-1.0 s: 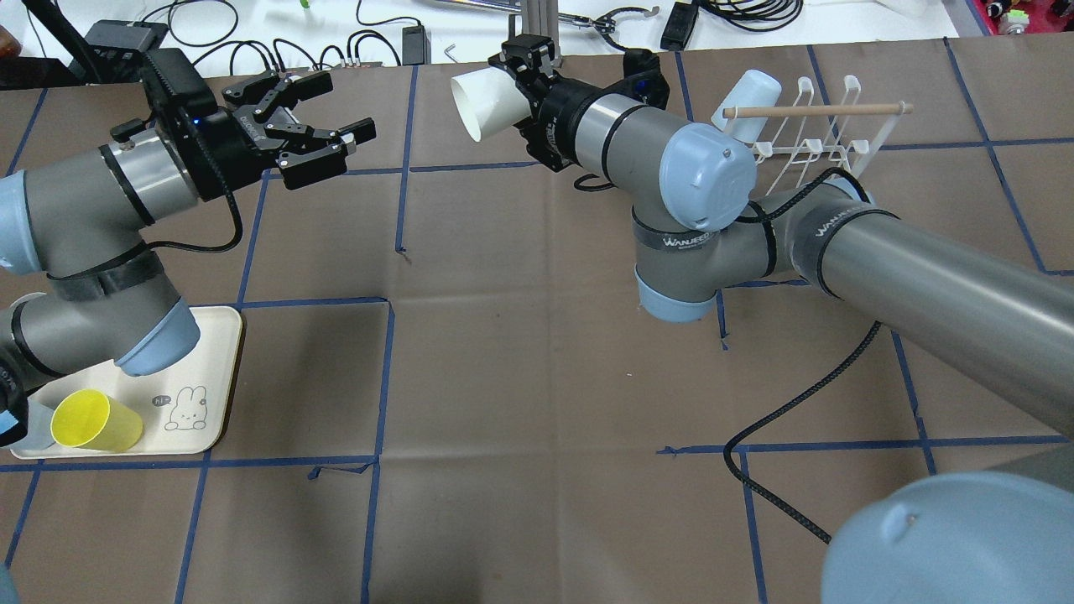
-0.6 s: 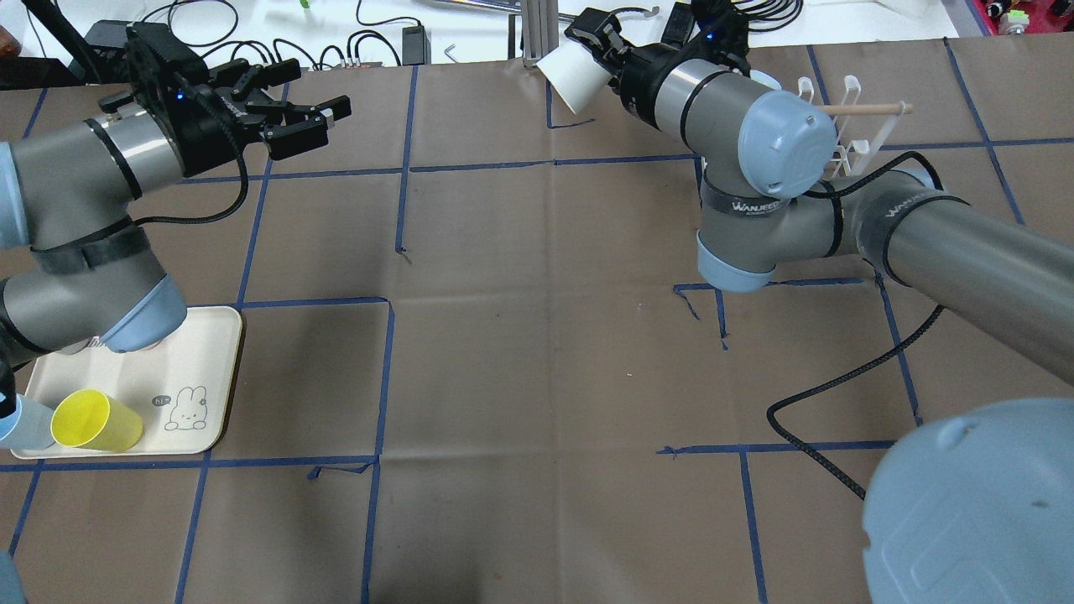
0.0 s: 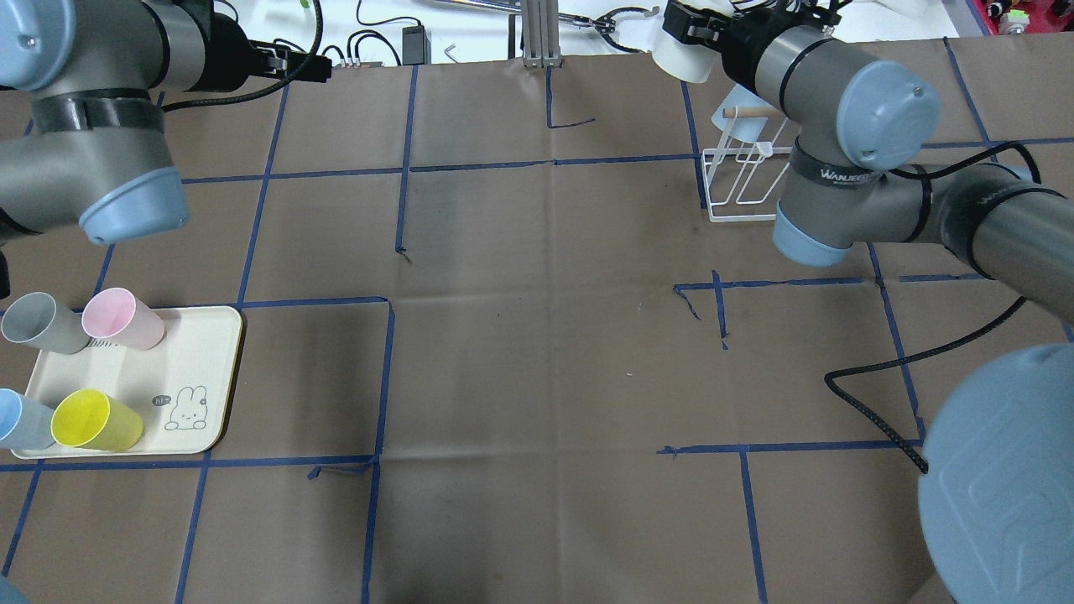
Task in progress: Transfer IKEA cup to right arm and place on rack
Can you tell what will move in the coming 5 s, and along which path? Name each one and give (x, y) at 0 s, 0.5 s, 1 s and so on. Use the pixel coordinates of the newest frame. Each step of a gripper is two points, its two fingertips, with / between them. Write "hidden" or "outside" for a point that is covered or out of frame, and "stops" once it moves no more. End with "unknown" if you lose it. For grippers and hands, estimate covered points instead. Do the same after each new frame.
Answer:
white cup: (683, 54) (807, 41) (866, 45) (878, 55) (873, 60) (868, 66) (859, 76) (843, 92) (832, 104) stops
robot's left gripper: (264, 57)/(326, 69) (223, 134)/(295, 135) (217, 188)/(300, 190) (225, 184)/(308, 184) (228, 176)/(310, 176) (237, 181)/(317, 180) (237, 175)/(318, 174) stops
robot's right gripper: (673, 7)/(715, 16) outside (858, 6)/outside (868, 18)/(919, 12) (855, 25)/(904, 20) (845, 44)/(893, 40) (843, 51)/(890, 46) (836, 47)/(903, 41) (837, 30)/(906, 23) (813, 51)/(883, 45) (773, 119)/(850, 118)

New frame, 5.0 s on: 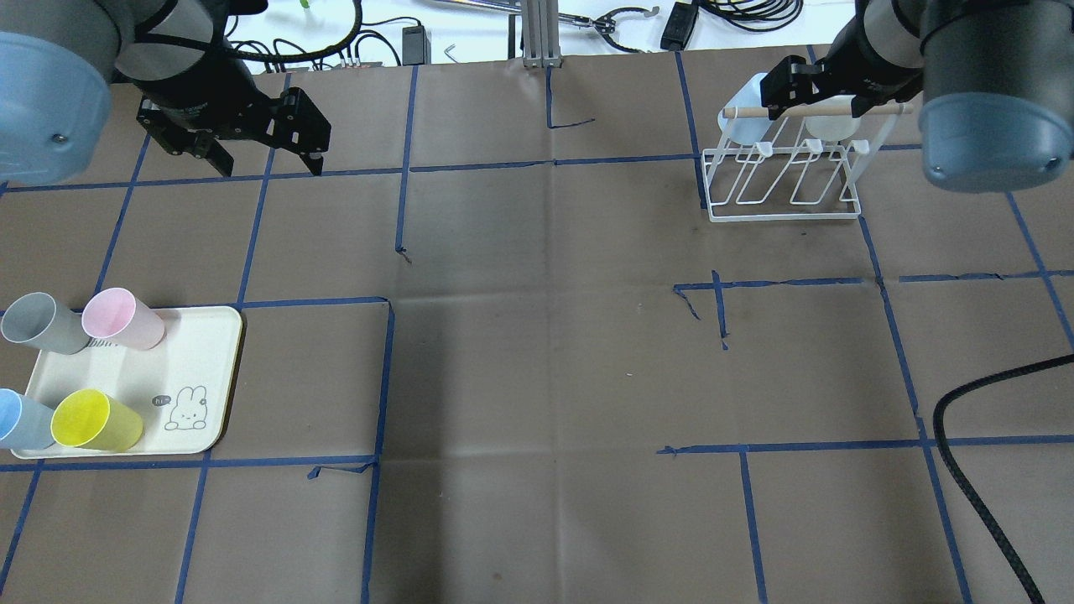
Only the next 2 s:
robot's right gripper: (773, 116)/(850, 115) (779, 189)/(869, 190) (787, 188)/(884, 187) (761, 204)/(857, 203) (748, 209)/(844, 208)

